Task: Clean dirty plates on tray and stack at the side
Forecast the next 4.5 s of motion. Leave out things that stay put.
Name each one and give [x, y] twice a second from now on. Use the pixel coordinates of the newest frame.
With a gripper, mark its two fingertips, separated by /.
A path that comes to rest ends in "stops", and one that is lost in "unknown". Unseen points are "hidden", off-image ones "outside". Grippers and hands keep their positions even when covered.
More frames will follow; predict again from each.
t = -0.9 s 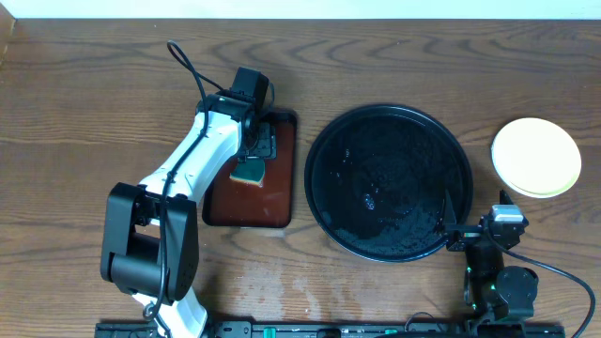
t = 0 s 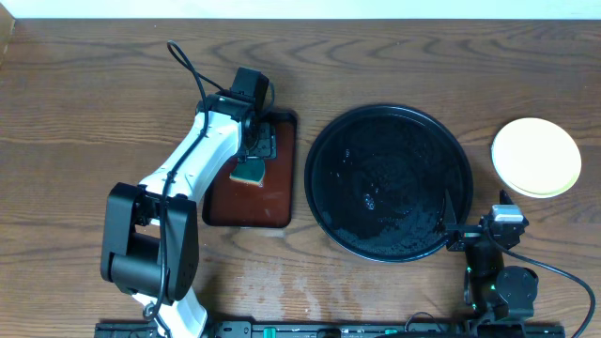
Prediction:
robot's left gripper: [235, 143]/[267, 143] [210, 106]/[250, 104] [138, 162]/[184, 153] [120, 191]/[166, 185] [119, 187]/[170, 192] [130, 181]/[172, 179] [147, 185]/[183, 179] [169, 188]/[209, 189] stops

